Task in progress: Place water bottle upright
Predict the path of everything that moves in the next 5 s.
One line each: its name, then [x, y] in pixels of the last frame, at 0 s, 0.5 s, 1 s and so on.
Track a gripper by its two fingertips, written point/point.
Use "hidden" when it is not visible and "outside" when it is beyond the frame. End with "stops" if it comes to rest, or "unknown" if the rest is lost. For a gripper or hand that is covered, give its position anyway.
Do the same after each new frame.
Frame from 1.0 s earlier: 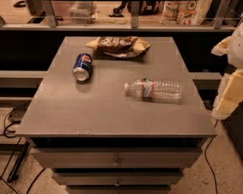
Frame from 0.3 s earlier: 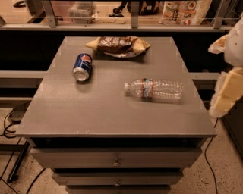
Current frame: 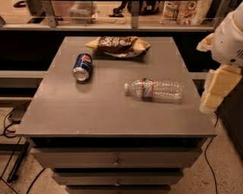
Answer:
clear plastic water bottle: [156, 89] [156, 89] [156, 89] [156, 89] [156, 89] [156, 89] [156, 90] [156, 89] [157, 83] [156, 71] [155, 55]
white robot gripper with yellow fingers: [206, 110]/[199, 48] [182, 105]/[172, 49] [170, 103]/[159, 50] [163, 102]/[154, 51] [157, 102]/[149, 53] [153, 106]/[148, 62] [150, 104]/[147, 74] [148, 99]/[147, 80] [147, 90]/[146, 73] [146, 78]/[146, 59] [145, 63]/[146, 44]

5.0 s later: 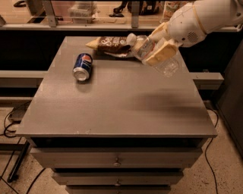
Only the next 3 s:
clear plastic water bottle: [155, 55] [152, 46] [151, 45] [151, 48] [150, 54] [150, 59] [150, 62]
white robot gripper with yellow fingers: [145, 63]/[146, 44] [142, 52]/[145, 34] [142, 49]/[146, 33] [142, 51]/[146, 37] [142, 56]/[145, 43] [142, 61]/[145, 48] [142, 64]/[146, 52]

